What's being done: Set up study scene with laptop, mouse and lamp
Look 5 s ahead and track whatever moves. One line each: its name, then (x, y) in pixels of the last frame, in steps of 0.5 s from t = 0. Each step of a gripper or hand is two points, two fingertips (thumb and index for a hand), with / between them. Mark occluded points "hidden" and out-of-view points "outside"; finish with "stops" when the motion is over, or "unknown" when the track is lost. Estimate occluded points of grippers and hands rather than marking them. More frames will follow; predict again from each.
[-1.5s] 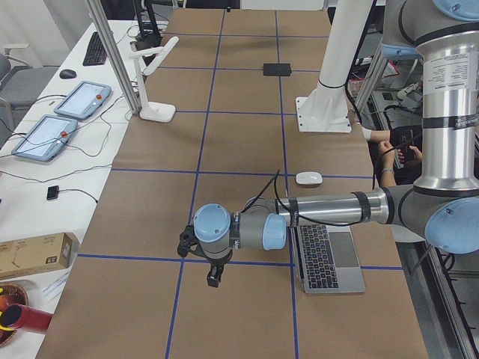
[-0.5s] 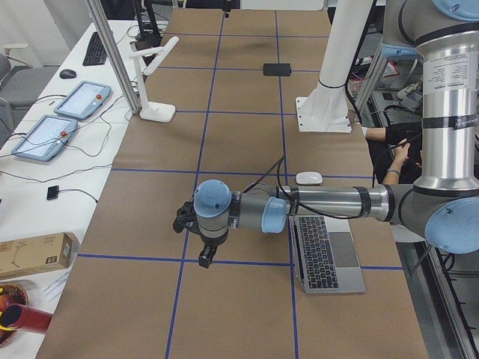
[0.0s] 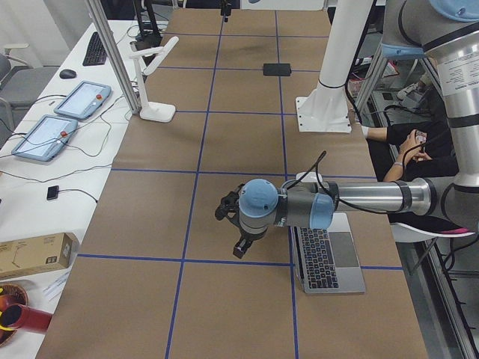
hand on the left: (419, 140)/(415, 130) (419, 141)/(415, 131) (420, 142)/(416, 131) (416, 146)/(412, 136) (402, 157)/(397, 151) (403, 159)/(399, 154) stops
robot's left gripper: (241, 251)/(257, 229) (262, 237)/(277, 215) (275, 228)/(291, 207) (283, 219)/(301, 201) (275, 215)/(296, 202) (276, 213)/(298, 201) (276, 215)/(299, 208) (281, 216)/(302, 212) (289, 220)/(305, 217) (293, 219)/(300, 218) (293, 218)/(297, 217)

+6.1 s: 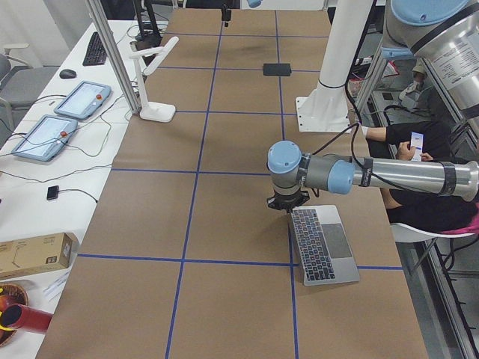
grey laptop: (322, 244) (292, 225) (262, 207) (233, 188) (232, 160) (231, 142) (226, 136) (220, 134) (213, 133) (208, 134) (206, 137)
hand on the left: (414, 149)/(409, 142) (415, 149)/(409, 143) (415, 149)/(410, 144) (416, 149)/(410, 144) (416, 146)/(406, 139) (417, 150)/(410, 139) (421, 154)/(413, 140) (421, 157)/(412, 138) (420, 154)/(413, 138) (419, 152)/(413, 138) (417, 149)/(411, 138)
robot's left gripper: (288, 211)/(289, 210) (272, 201)/(273, 201) (245, 179)/(246, 179) (213, 142)/(214, 142) (212, 117)/(214, 117) (210, 98)/(211, 98) (206, 93)/(207, 93) (203, 94)/(204, 94) (197, 91)/(198, 91) (186, 98)/(187, 98) (183, 104)/(184, 104)

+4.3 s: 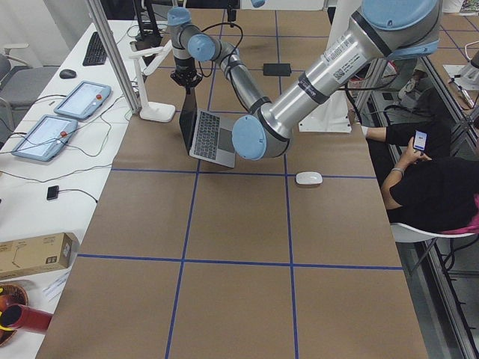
robot's left gripper: (189, 93)/(190, 93) (183, 103)/(184, 103) (184, 105)/(185, 106) (188, 106)/(189, 106) (188, 106)/(189, 106) (183, 104)/(196, 104) (181, 102)/(201, 99) (203, 128)/(221, 117) (221, 158)/(233, 142) (227, 163)/(237, 147) (228, 164)/(238, 148)
robot's right gripper: (233, 26)/(230, 21) (232, 25)/(230, 20) (231, 24)/(229, 20) (230, 24)/(229, 20) (230, 24)/(229, 20) (231, 25)/(229, 21) (236, 32)/(234, 28) (253, 47)/(252, 43) (271, 52)/(269, 48) (278, 59)/(275, 53) (276, 63)/(274, 57)

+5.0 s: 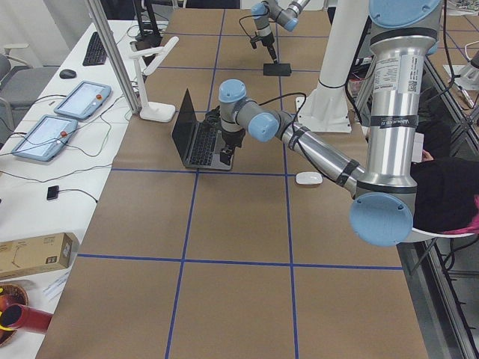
black mouse pad: (277, 70) (277, 70) (277, 70) (277, 70) (277, 70) (277, 70) (274, 69) (265, 67) (257, 64) (246, 63) (232, 62)
robot's left gripper: (228, 164)/(238, 148) (228, 167)/(239, 151) (228, 168)/(239, 152) (227, 168)/(239, 152) (227, 168)/(238, 152) (228, 169)/(239, 153) (228, 170)/(240, 154) (228, 170)/(240, 154) (229, 171)/(240, 155) (235, 177)/(242, 159) (251, 181)/(254, 164)
robot's right gripper: (277, 63)/(274, 57) (276, 65)/(274, 60) (275, 65)/(274, 62) (275, 64)/(274, 63) (275, 64)/(274, 62) (275, 65)/(274, 62) (274, 63)/(274, 63) (270, 61)/(270, 61) (260, 57)/(260, 57) (245, 52)/(245, 52) (231, 51)/(231, 50)

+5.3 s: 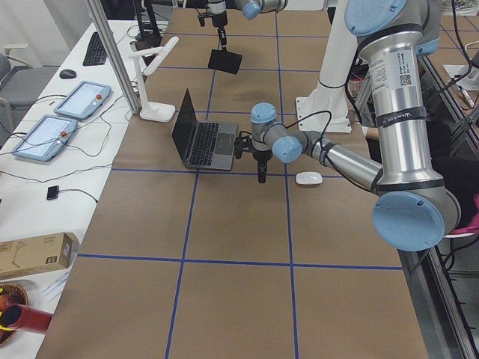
black mouse pad: (225, 61) (223, 75) (221, 88) (221, 95) (222, 97) stops
robot's left gripper: (262, 182)/(263, 165) (280, 183)/(281, 167) (290, 181)/(291, 165) (299, 180)/(299, 164) (303, 183)/(303, 167) (303, 184)/(303, 169) (305, 184)/(305, 169) (307, 183)/(307, 169) (307, 185)/(307, 171) (308, 183)/(308, 171) (309, 180)/(308, 169)
robot's right gripper: (225, 51)/(225, 51) (216, 51)/(215, 51) (215, 48)/(215, 47) (217, 48)/(214, 43) stops

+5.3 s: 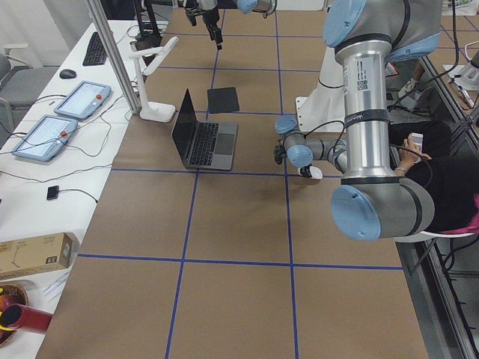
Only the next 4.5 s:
white computer mouse: (310, 172) (298, 164) (286, 155) (266, 138) (244, 118) (231, 102) (229, 89) (225, 88) (221, 91) (218, 99)
hand on the left: (416, 148)/(410, 135) (413, 147)/(406, 136) (409, 147)/(401, 137) (405, 153)/(398, 146) (401, 161)/(395, 157) (400, 162)/(394, 157) (400, 162)/(394, 157) (402, 158)/(396, 153) (404, 153)/(398, 148) (412, 147)/(407, 140)
robot's left gripper: (310, 177)/(309, 166) (309, 174)/(309, 163) (290, 163)/(290, 152) (263, 144)/(263, 133) (244, 123)/(244, 113) (232, 107)/(232, 96) (229, 92)/(229, 82) (224, 91)/(224, 83) (220, 96)/(220, 87) (219, 97)/(219, 85)
robot's right gripper: (220, 50)/(214, 41) (220, 50)/(214, 41) (222, 49)/(216, 40) (225, 49)/(219, 40) (226, 48)/(220, 40) (224, 41)/(218, 32) (221, 34)/(217, 26) stops

